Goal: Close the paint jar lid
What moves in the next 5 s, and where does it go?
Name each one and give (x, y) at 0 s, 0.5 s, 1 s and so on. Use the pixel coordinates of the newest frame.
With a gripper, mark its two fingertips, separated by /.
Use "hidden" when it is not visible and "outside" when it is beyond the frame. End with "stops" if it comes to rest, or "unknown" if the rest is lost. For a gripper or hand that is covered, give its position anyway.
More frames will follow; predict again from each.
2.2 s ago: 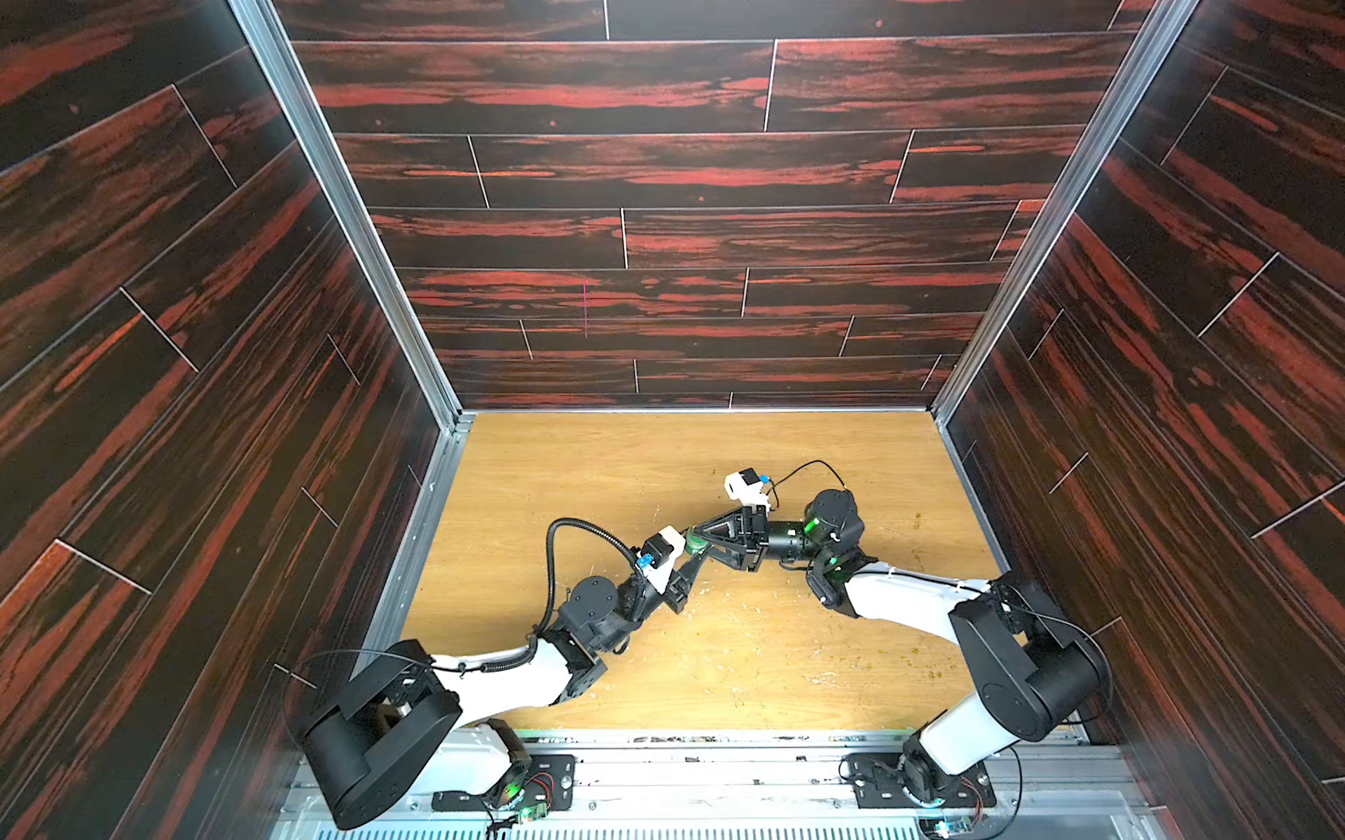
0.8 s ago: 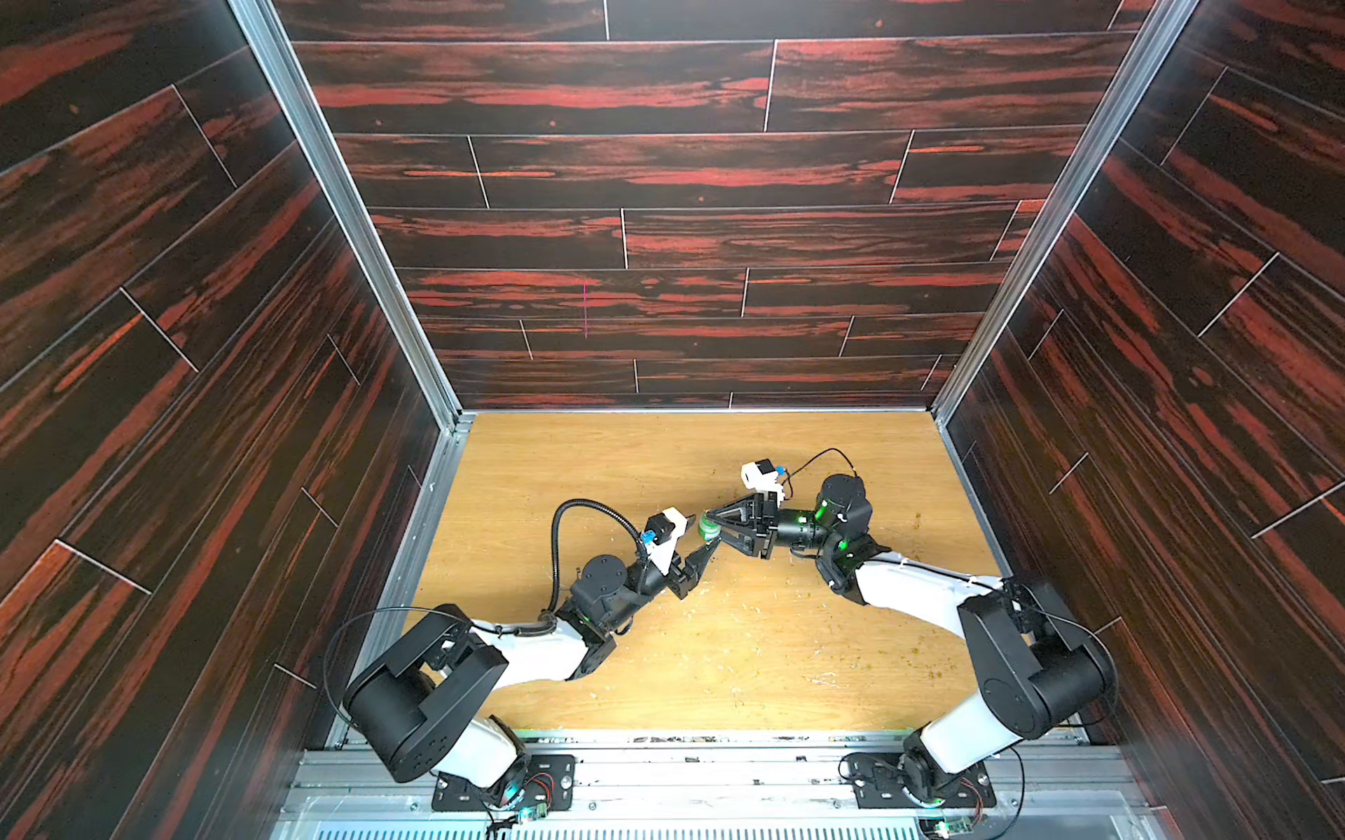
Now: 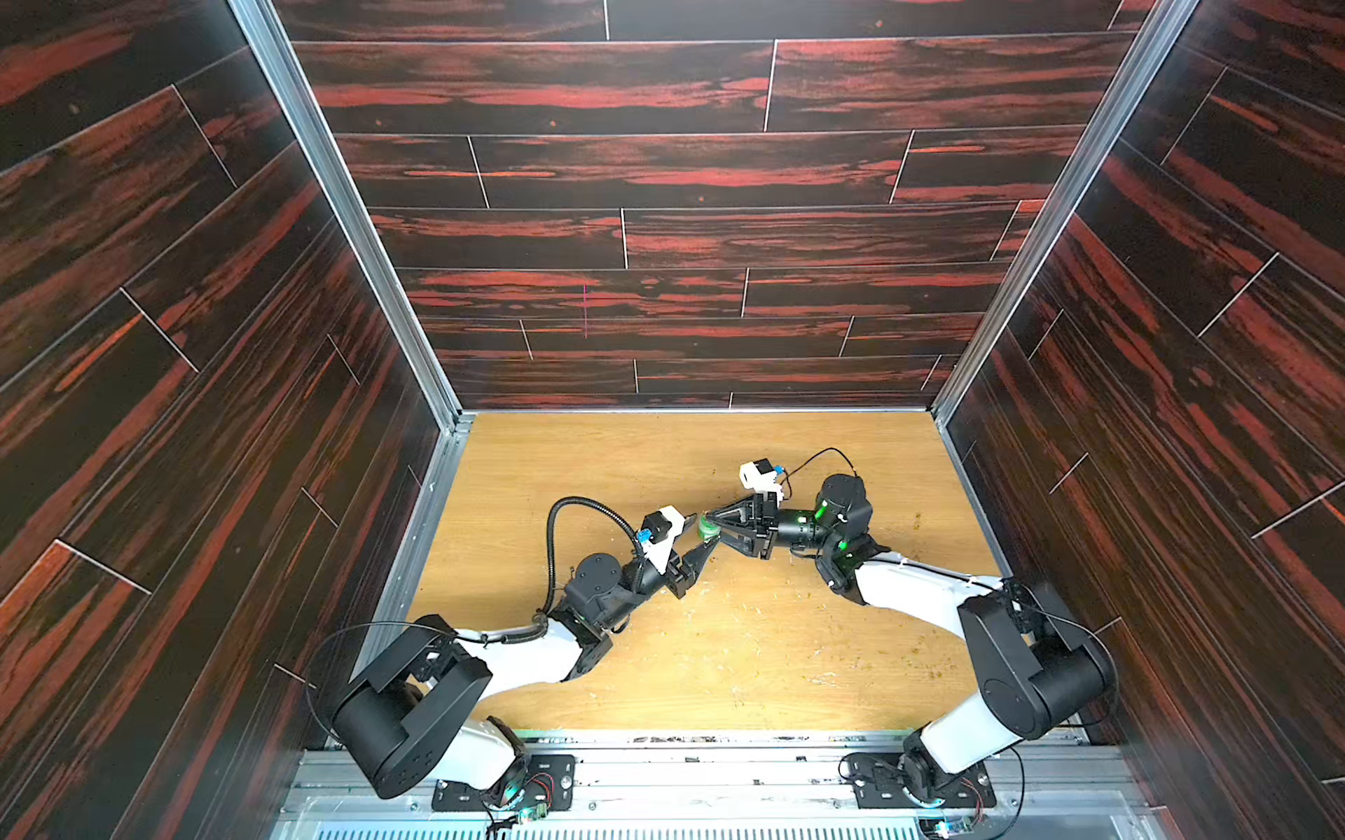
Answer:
robot's right gripper: (705, 517)/(705, 528) (708, 512)/(706, 526) (709, 493)/(722, 501) (708, 555)/(726, 532) (708, 551)/(725, 527) (704, 544)/(714, 531) (697, 533)/(709, 525) (680, 531)/(706, 526) (700, 526)/(728, 515) (712, 537)/(725, 511) (703, 550)/(713, 523)

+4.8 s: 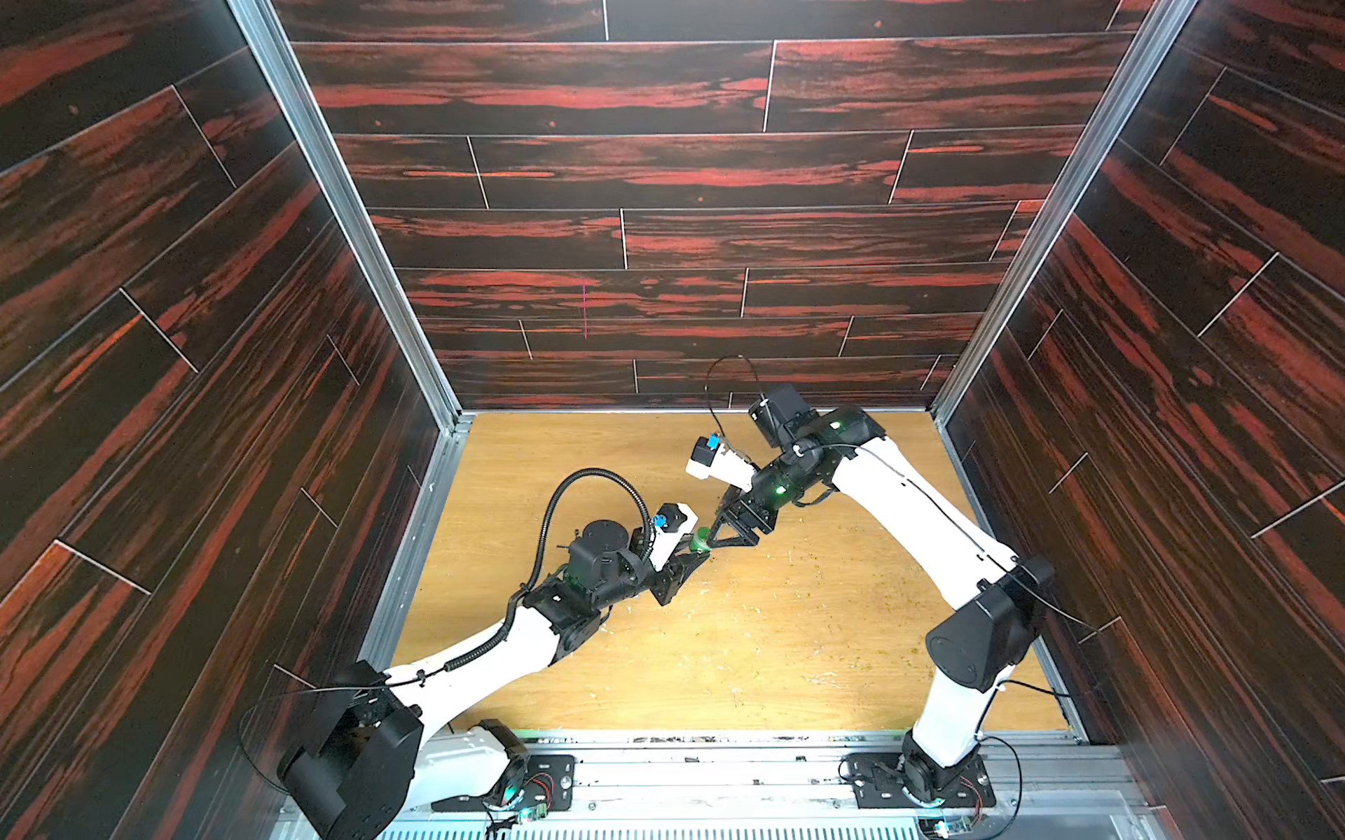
small paint jar with green lid: (698, 540) (700, 535) (691, 519) hidden (684, 500) (695, 520) (694, 524) (690, 513) hidden (679, 489) (695, 507)
robot's left gripper: (696, 539)/(708, 554) (698, 535)/(710, 550) (685, 517)/(700, 529) (675, 494)/(691, 505) (678, 500)/(694, 513) (693, 521)/(706, 536) (694, 526)/(706, 540) (685, 510)/(699, 523) (675, 489)/(691, 499) (672, 485)/(687, 496) (697, 507)/(707, 520)
robot's right gripper: (709, 543)/(720, 516) (705, 543)/(711, 529) (687, 521)/(698, 515) (671, 504)/(696, 507) (702, 492)/(727, 483) (708, 514)/(721, 492) (698, 531)/(708, 513) (686, 513)/(696, 506) (669, 484)/(690, 490) (720, 474)/(741, 469) (715, 511)/(727, 493)

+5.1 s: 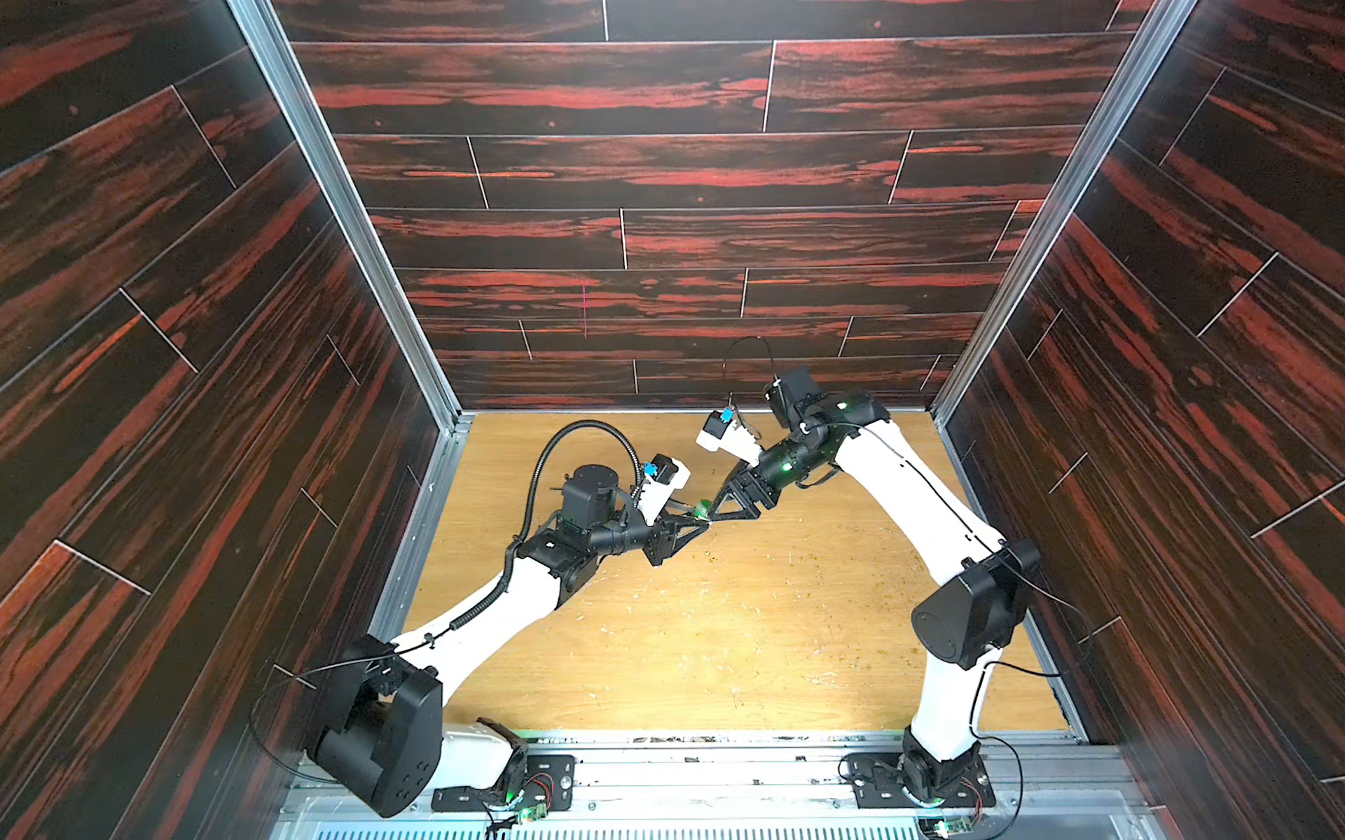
robot's left gripper: (698, 512)/(708, 525) (698, 515)/(708, 527) (682, 494)/(697, 506) (671, 483)/(687, 494) (680, 485)/(694, 498) (699, 510)/(709, 524) (700, 512)/(709, 526) (691, 500)/(703, 514) (657, 482)/(674, 492) (673, 482)/(690, 495) (682, 504)/(695, 518)
robot's right gripper: (711, 515)/(722, 496) (704, 516)/(709, 507) (683, 492)/(695, 492) (665, 477)/(687, 486) (709, 485)/(728, 476) (708, 503)/(718, 488) (703, 518)/(711, 506) (692, 502)/(700, 497) (657, 478)/(670, 481) (661, 472)/(685, 477) (705, 490)/(721, 482)

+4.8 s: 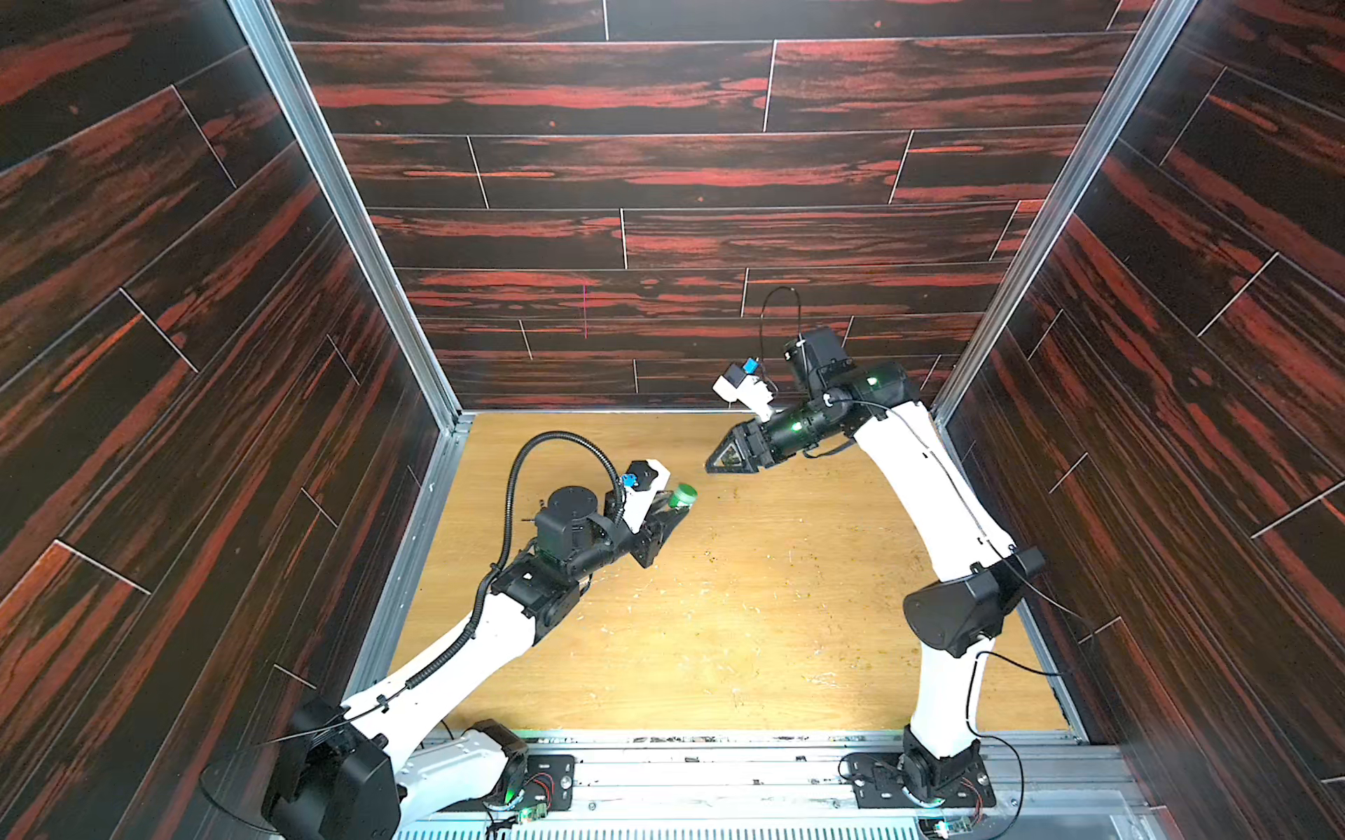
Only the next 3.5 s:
small paint jar with green lid: (681, 498) (684, 504) (685, 506) (741, 501) (752, 504) stops
robot's left gripper: (674, 496)/(688, 510) (685, 506)/(698, 519) (687, 503)/(699, 517) (631, 492)/(678, 520) (567, 494)/(625, 506) (486, 526)/(544, 514) (484, 559)/(537, 548) (478, 535)/(529, 520)
robot's right gripper: (707, 468)/(724, 462) (697, 503)/(711, 494) (692, 506)/(699, 502) (737, 482)/(751, 480) (743, 513)/(776, 510) (884, 481)/(936, 497) (845, 543)/(895, 545) (861, 521)/(911, 528)

